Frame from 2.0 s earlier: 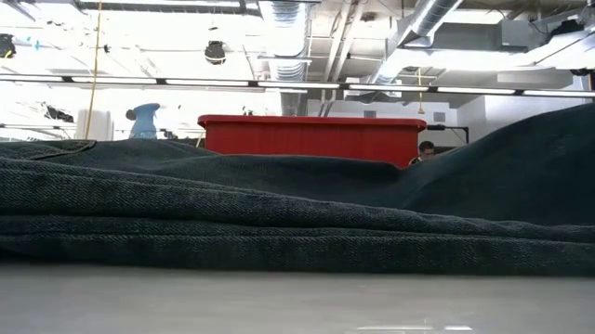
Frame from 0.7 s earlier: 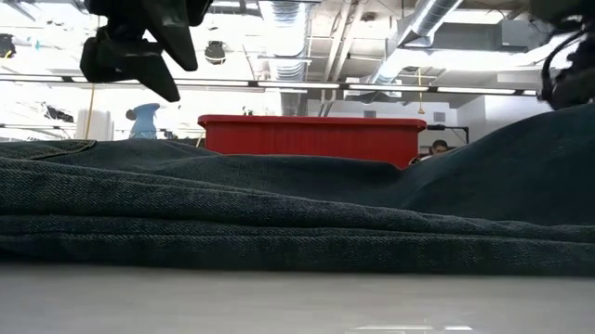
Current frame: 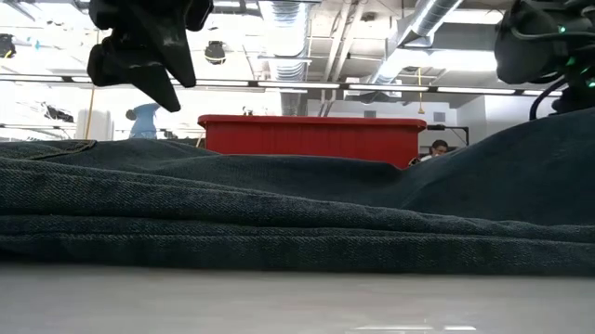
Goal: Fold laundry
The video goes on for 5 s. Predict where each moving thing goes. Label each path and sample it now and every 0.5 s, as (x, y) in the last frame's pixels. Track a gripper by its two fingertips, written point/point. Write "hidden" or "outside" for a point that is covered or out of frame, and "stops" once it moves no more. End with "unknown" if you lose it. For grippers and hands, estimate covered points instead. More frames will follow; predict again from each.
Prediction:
dark blue jeans: (307, 204) (307, 204) (314, 199) (331, 185) (340, 176) (343, 169) (344, 167) (347, 168) (346, 167) (343, 165) (341, 164)
robot's left gripper: (179, 107)/(192, 84) (183, 153)/(196, 140) (197, 154)/(210, 141) (201, 153)/(214, 140) (204, 154)/(218, 142) (228, 141)/(245, 122) (314, 103)/(332, 79) (346, 180)/(367, 161) (340, 221)/(361, 208) stops
robot's right gripper: outside outside (579, 73)/(579, 73) (523, 8)/(523, 8) outside outside outside outside outside outside outside

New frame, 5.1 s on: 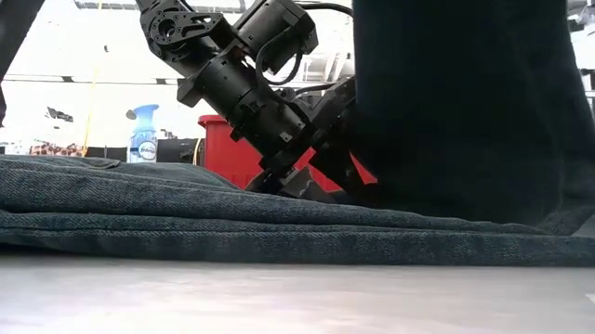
dark blue jeans: (340, 163) (324, 173) (307, 182) (297, 187) (297, 187) (297, 187) (280, 180) (258, 171) (245, 166) (239, 163) (229, 160)
robot's left gripper: (338, 225)/(360, 210) (337, 224)/(360, 210) (337, 223)/(359, 209) (296, 113)/(301, 98) (248, 68)/(233, 37) (263, 152)/(250, 140) (255, 150)/(255, 149) (217, 77)/(217, 77) (178, 36)/(178, 36) (150, 27)/(150, 27) outside
robot's right gripper: outside outside outside outside outside outside outside outside (369, 77)/(368, 78) (388, 177)/(388, 177) (399, 204)/(399, 204)

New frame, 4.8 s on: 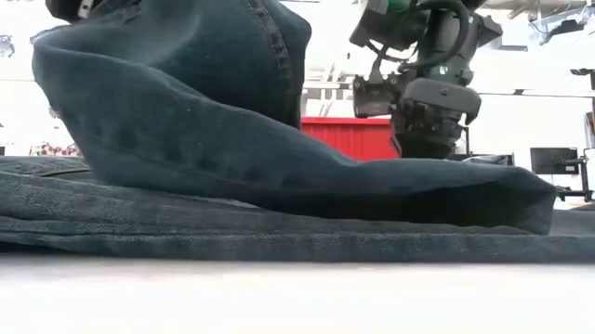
dark blue jeans: (238, 160) (216, 160) (219, 167) (223, 174) (239, 195) (244, 199) (244, 199) (245, 201) (241, 199) (250, 204) (255, 207)
robot's right gripper: (402, 205)/(402, 205) (399, 204)/(398, 204) (398, 204)/(398, 204) (398, 204)/(398, 204) (398, 204)/(398, 204) (398, 204)/(398, 204) (400, 204)/(399, 204) (400, 204)/(400, 204) (400, 204)/(399, 204) (378, 158)/(378, 159) (330, 172)/(330, 173)

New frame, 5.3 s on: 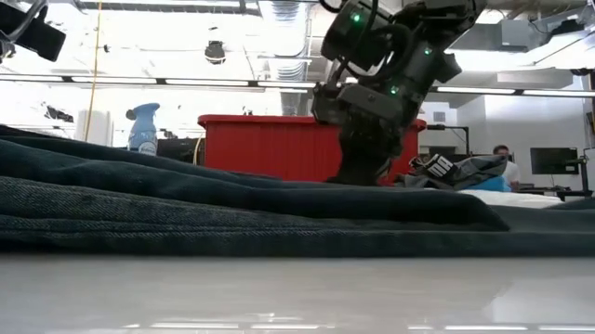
dark blue jeans: (257, 208) (255, 205) (254, 205) (256, 205) (262, 208) (268, 211) (271, 212) stops
robot's left gripper: outside outside (49, 24)/(47, 3) (29, 183)/(30, 183) (11, 145)/(11, 144) (5, 80)/(5, 80) outside outside outside outside outside
robot's right gripper: (335, 209)/(335, 210) (337, 231)/(337, 231) (336, 232)/(337, 233) (334, 232)/(334, 232) (337, 233)/(338, 234) (337, 233)/(338, 234) (338, 233)/(338, 234) (359, 240)/(360, 240) (306, 137)/(307, 138) (205, 96)/(206, 97) (104, 94)/(105, 95)

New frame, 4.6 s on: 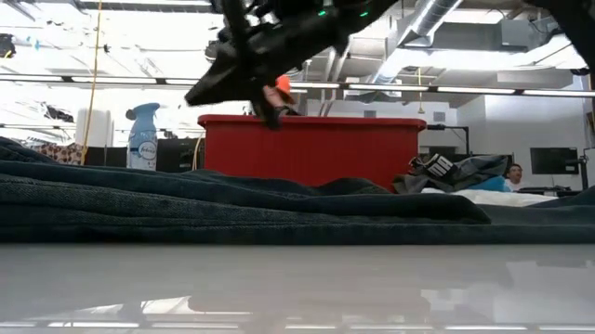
dark blue jeans: (273, 211) (273, 211) (273, 211) (273, 211) (273, 211) (274, 210) (277, 209) (285, 207) stops
robot's left gripper: outside outside outside outside outside outside outside (56, 193)/(56, 193) (106, 120)/(106, 120) (111, 153)/(111, 153) (97, 184)/(97, 184)
robot's right gripper: (189, 97)/(190, 98) (99, 99)/(100, 101) (125, 185)/(126, 186) (162, 198)/(162, 199) (107, 119)/(108, 120) (115, 132)/(115, 133) (112, 160)/(112, 161) (157, 205)/(157, 205) (161, 204)/(162, 204) (160, 203)/(161, 203) (222, 129)/(222, 129)

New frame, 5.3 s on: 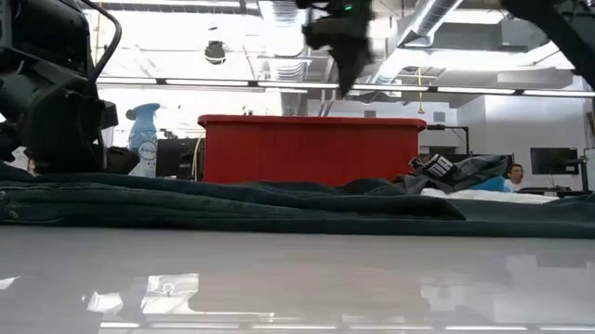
robot's left gripper: (89, 193)/(89, 193) (66, 208)/(66, 208) (58, 190)/(58, 190) (179, 95)/(179, 95) (286, 98)/(286, 98) (263, 208)/(263, 208) (173, 258)/(173, 258) (170, 260)/(170, 260) (173, 259)/(173, 259) stops
robot's right gripper: (341, 99)/(342, 99) (419, 112)/(420, 115) (521, 165)/(522, 165) outside outside outside outside outside outside outside outside

